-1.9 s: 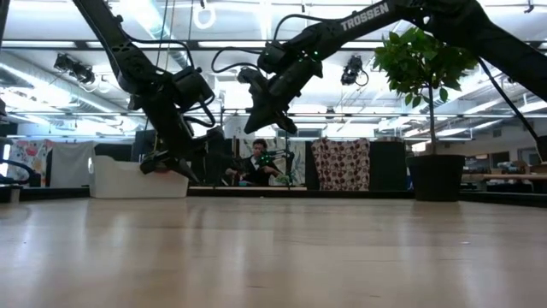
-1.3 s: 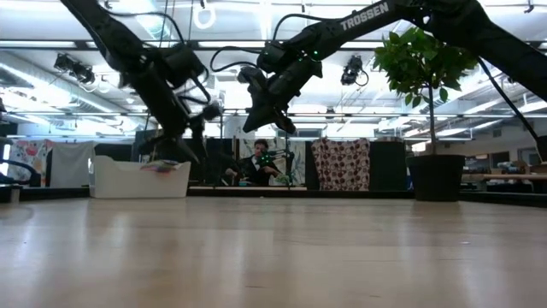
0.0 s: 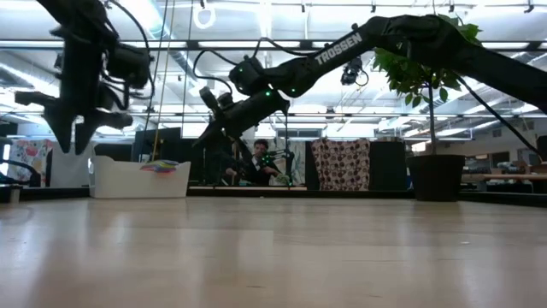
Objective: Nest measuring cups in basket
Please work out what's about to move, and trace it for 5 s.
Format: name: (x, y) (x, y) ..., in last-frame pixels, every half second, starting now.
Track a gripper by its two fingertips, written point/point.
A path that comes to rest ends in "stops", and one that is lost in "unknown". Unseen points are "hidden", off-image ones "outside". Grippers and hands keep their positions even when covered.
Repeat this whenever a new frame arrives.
white plastic basket: (139, 178) (154, 178) (168, 178) (179, 178) (184, 178) stops
colorful nested measuring cups: (154, 175) (166, 176) (178, 176) (185, 176) (185, 177) (185, 177) (183, 177) stops
robot's left gripper: (65, 149)/(76, 152) (72, 169)/(81, 173) (101, 175)/(110, 177) (116, 179)/(125, 180) (152, 177)/(160, 176) (179, 171)/(188, 169) (176, 178)/(184, 176) (137, 143)/(145, 143) (122, 156)/(131, 156) (120, 154)/(129, 155) (150, 154)/(157, 151)
robot's right gripper: (192, 145)/(193, 146) (189, 142)/(190, 143) (203, 150)/(203, 151) (175, 154)/(175, 155) (176, 151)/(177, 151) (174, 146)/(175, 147) (176, 137)/(176, 138) (204, 144)/(204, 144) (231, 171)/(232, 171) (225, 177)/(226, 178) (214, 170)/(214, 170)

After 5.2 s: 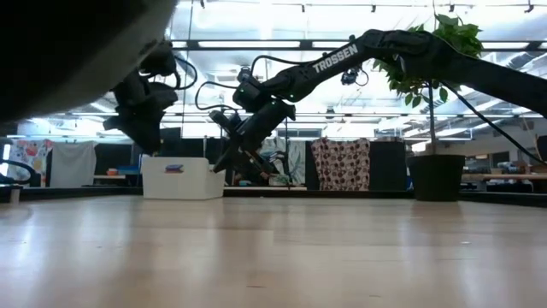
white plastic basket: (183, 178) (183, 178) (183, 178) (175, 178) (146, 178) (116, 177) stops
colorful nested measuring cups: (178, 176) (178, 176) (178, 176) (171, 175) (141, 175) (110, 175) stops
robot's left gripper: (151, 153)/(157, 151) (157, 152)/(155, 152) (153, 157)/(149, 158) (147, 174)/(145, 175) (113, 177)/(113, 177) (76, 174)/(76, 174) (73, 175)/(71, 174) (77, 175)/(74, 175) (81, 174)/(75, 175) (78, 159)/(68, 162) (105, 108)/(103, 108)
robot's right gripper: (213, 169)/(213, 169) (212, 168)/(213, 169) (208, 164)/(209, 164) (207, 161)/(207, 161) (208, 159)/(209, 160) (207, 158)/(207, 158) (206, 156)/(206, 157) (206, 156)/(206, 157) (204, 154)/(205, 155) (204, 154)/(204, 154) (202, 118)/(202, 118)

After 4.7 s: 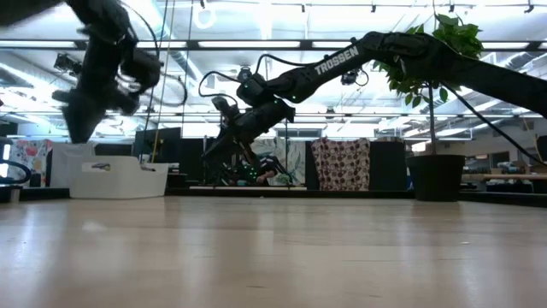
robot's left gripper: (80, 146)/(72, 148) (125, 64)/(126, 64) outside outside outside outside outside outside outside (112, 16)/(115, 6) (136, 73)/(139, 65)
robot's right gripper: (204, 152)/(204, 153) (219, 78)/(220, 79) outside outside outside outside outside outside outside outside (355, 22)/(354, 22)

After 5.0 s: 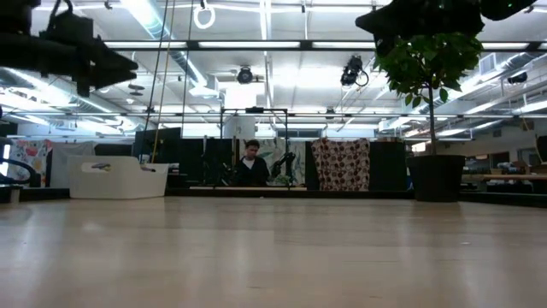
robot's left gripper: (136, 73)/(139, 65) (139, 82)/(141, 74) (136, 103)/(139, 96) (135, 116)/(137, 110) (140, 110)/(141, 105) (144, 101)/(141, 92) (139, 89)/(130, 79) (139, 93)/(130, 82) stops
robot's right gripper: (355, 22)/(354, 22) (385, 34)/(385, 35) (401, 69)/(400, 69) (407, 78)/(406, 78) (407, 77)/(406, 77) (424, 41)/(424, 41) (463, 6)/(462, 7) (462, 22)/(460, 23) (452, 54)/(451, 54) (438, 68)/(437, 69) (438, 68)/(437, 69)

